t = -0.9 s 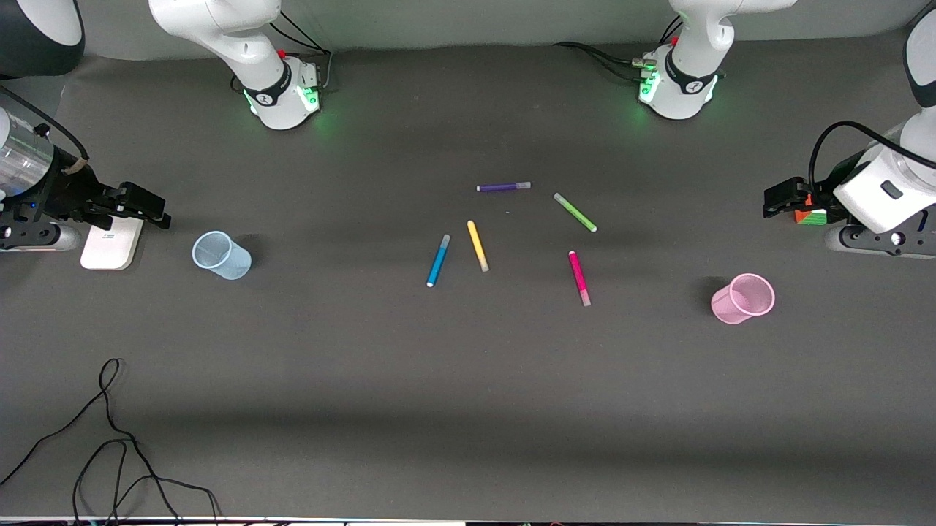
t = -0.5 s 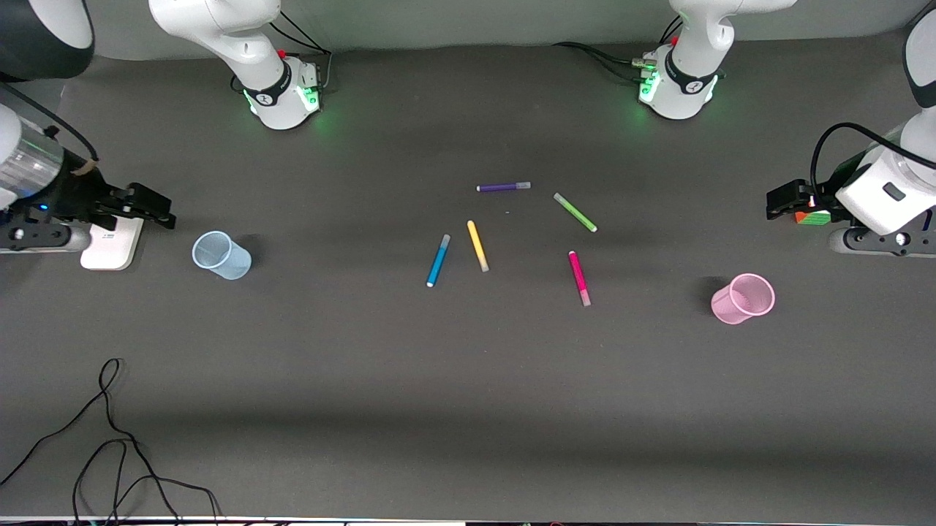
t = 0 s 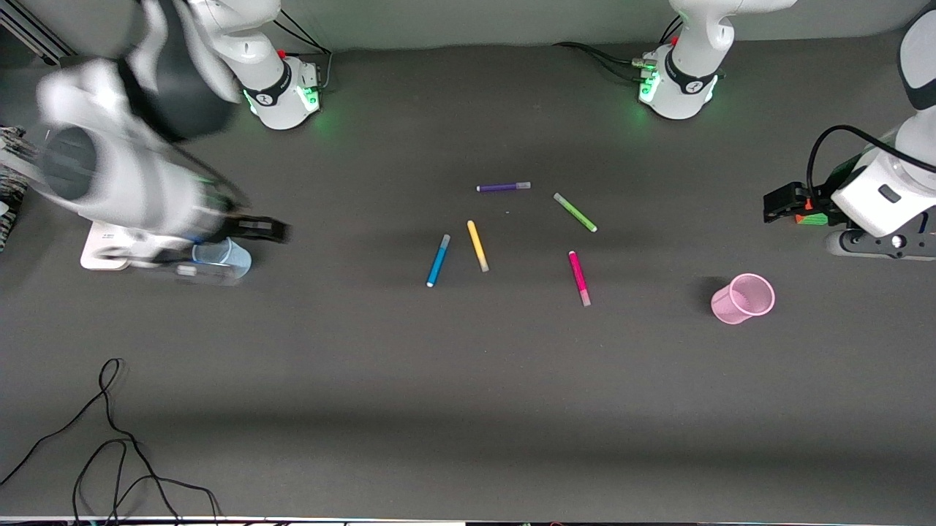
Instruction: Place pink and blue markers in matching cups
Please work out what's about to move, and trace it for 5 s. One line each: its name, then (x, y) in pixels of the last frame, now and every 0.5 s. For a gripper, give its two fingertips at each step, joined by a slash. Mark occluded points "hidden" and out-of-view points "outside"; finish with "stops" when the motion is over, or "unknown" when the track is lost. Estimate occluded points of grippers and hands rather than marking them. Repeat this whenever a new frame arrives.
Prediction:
blue marker: (439, 260) (439, 260) (439, 260) (439, 260) (439, 260) (445, 261) (446, 262) (373, 261) (288, 261) (216, 260) (204, 260)
pink marker: (579, 278) (579, 278) (579, 278) (579, 278) (579, 278) (579, 278) (579, 278) (580, 278) (580, 279) (585, 282) (608, 295)
robot's left gripper: (766, 218)/(825, 221) (700, 207)/(757, 213) (627, 192)/(681, 188) (606, 186)/(656, 183) (586, 191)/(632, 190) (573, 215)/(615, 214) (558, 242)/(598, 241) (558, 254)/(595, 252) (559, 258)/(591, 257) (572, 261)/(579, 260) (581, 274)/(587, 273)
robot's right gripper: (238, 234)/(287, 238) (366, 257)/(405, 270) (409, 264)/(441, 281) (418, 268)/(448, 284) (430, 269)/(446, 278) (433, 271)/(444, 277) (435, 273)/(441, 276) (404, 272)/(411, 275) (298, 276)/(306, 279) (202, 278)/(211, 278) (179, 283)/(188, 283)

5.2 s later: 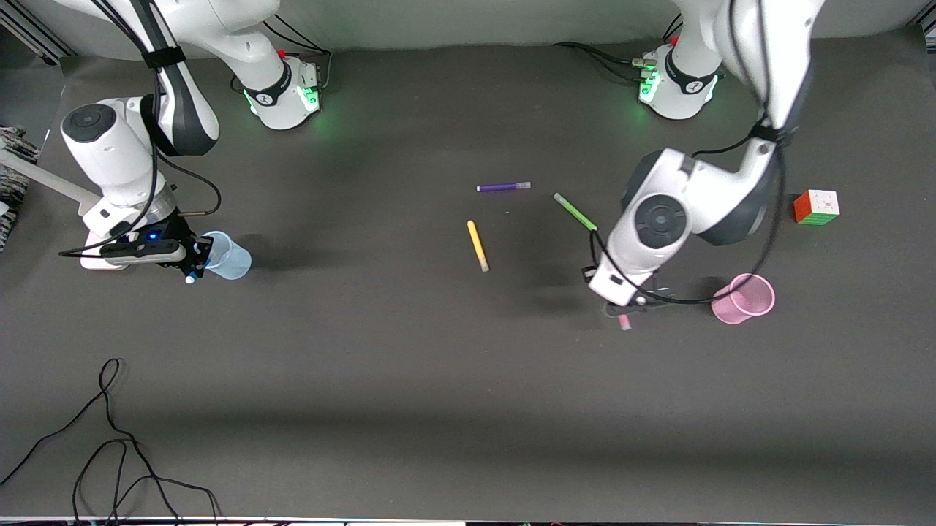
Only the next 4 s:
pink marker: (619, 301) (704, 278) (760, 261) (759, 261) (750, 277) (746, 291) stops
robot's left gripper: (605, 278)/(612, 276) (695, 252)/(703, 251) (767, 233)/(776, 233) (756, 238)/(765, 238) (749, 247)/(757, 248) (743, 257)/(785, 261) (767, 265)/(819, 264) (789, 258)/(846, 256) (792, 232)/(852, 229)
robot's right gripper: (192, 276)/(200, 275) (198, 268)/(206, 267) (195, 265)/(213, 264) (176, 262)/(218, 260) (162, 267)/(207, 266) (155, 246)/(202, 245) (112, 214)/(166, 212) (126, 229)/(179, 227) (126, 245)/(178, 245)

